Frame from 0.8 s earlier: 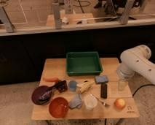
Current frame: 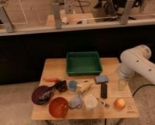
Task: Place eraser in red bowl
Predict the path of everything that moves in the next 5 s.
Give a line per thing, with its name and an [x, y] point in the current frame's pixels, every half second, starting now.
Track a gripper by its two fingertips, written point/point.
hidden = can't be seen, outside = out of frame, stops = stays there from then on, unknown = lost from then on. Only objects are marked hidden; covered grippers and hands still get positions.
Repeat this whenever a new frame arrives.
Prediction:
black eraser: [104, 91] [104, 91] [104, 91] [104, 91] [104, 91] [104, 91] [104, 91] [104, 91] [104, 91] [104, 90] [106, 86]
robot's right gripper: [120, 91]/[115, 73] [120, 91]/[115, 73] [120, 91]/[115, 73] [120, 93]/[112, 75] [121, 94]/[108, 79] [118, 95]/[104, 82] [114, 95]/[99, 86] [112, 95]/[96, 88] [109, 95]/[97, 91] [104, 94]/[101, 93] [105, 89]/[104, 89]

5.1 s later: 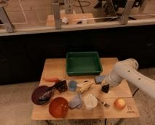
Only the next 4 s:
black eraser: [107, 85] [107, 84] [105, 85] [91, 90] [73, 105] [65, 120] [62, 118] [61, 115] [59, 112]
robot's right gripper: [105, 88]/[104, 87] [105, 86]/[104, 86] [103, 87]/[102, 86] [91, 92]/[89, 92] [73, 105]/[72, 106] [64, 123]/[63, 124] [61, 122]/[60, 122] [65, 114]/[54, 119] [68, 109]/[49, 118]

